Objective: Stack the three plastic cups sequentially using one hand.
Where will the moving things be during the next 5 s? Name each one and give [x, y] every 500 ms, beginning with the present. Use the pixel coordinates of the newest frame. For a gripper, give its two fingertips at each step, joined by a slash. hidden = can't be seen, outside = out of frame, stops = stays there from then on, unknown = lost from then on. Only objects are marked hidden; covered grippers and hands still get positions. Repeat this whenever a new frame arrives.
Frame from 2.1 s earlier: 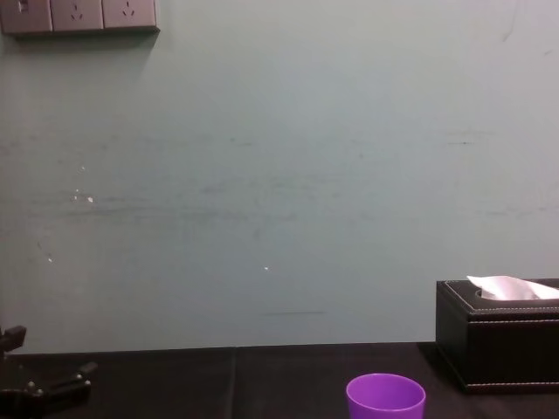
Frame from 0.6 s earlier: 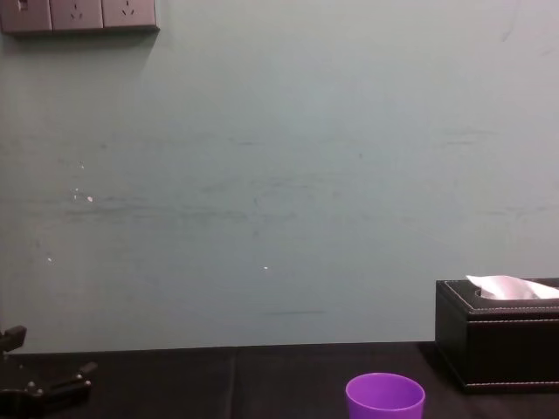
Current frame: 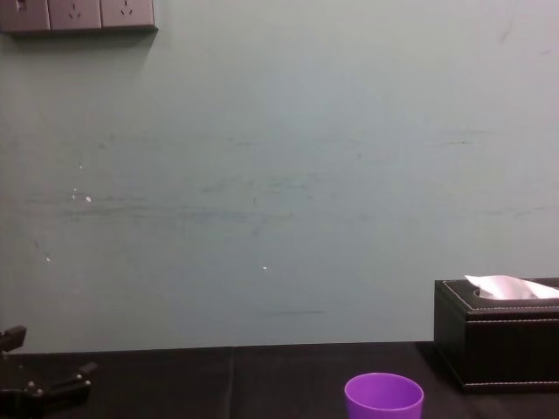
lime green plastic cup: hidden hidden hidden [516, 388] [480, 351] [430, 341] [395, 339] [386, 348] [382, 354] [383, 389] [384, 398]
right gripper: outside outside outside outside [453, 354]/[484, 332] [402, 341]/[434, 321] [367, 337]/[400, 319] [358, 347]/[390, 327] [354, 355]/[387, 334] [352, 356]/[397, 326] [367, 350]/[411, 319]

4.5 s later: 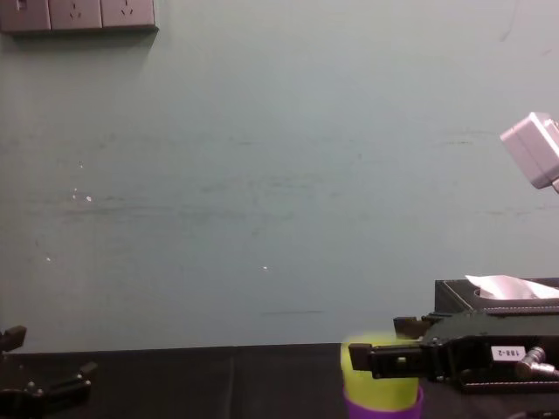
lime green plastic cup: [383, 389] [384, 398] [385, 407] stops
right gripper: [352, 356]/[397, 326] [367, 350]/[411, 319] [382, 343]/[425, 311] [445, 417]/[478, 365] outside outside outside outside outside outside outside

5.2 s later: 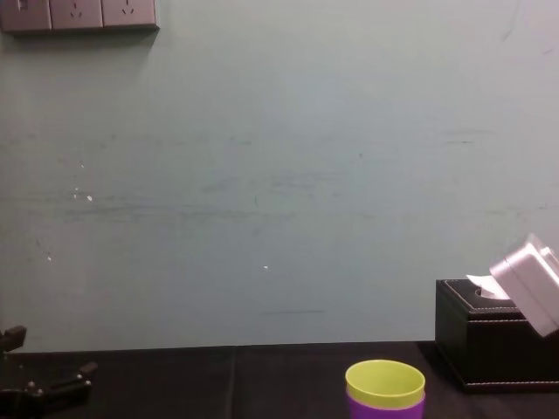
blue plastic cup: hidden hidden [395, 390] [411, 341] [406, 320] [399, 319] [393, 327] [388, 340] [386, 348] [385, 368] [383, 396]
right gripper: outside outside [360, 394]/[395, 385] [378, 341]/[411, 321] [374, 316]/[406, 300] [367, 317]/[400, 301] [362, 326]/[394, 309] [358, 342]/[390, 323] [356, 353]/[389, 332] [355, 355]/[393, 326] [354, 355]/[402, 315]

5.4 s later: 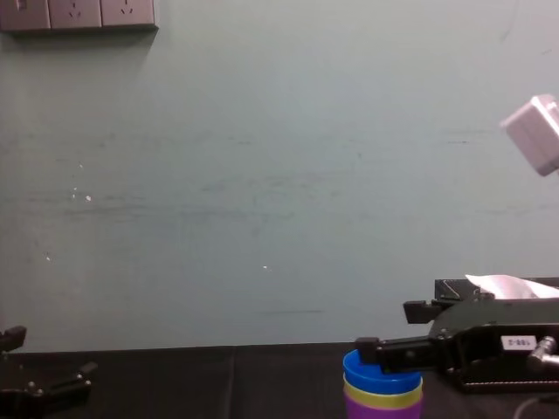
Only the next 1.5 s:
right gripper: [358, 350]/[406, 312] [404, 349]/[453, 314] [450, 347]/[499, 315] [496, 346]/[546, 316]

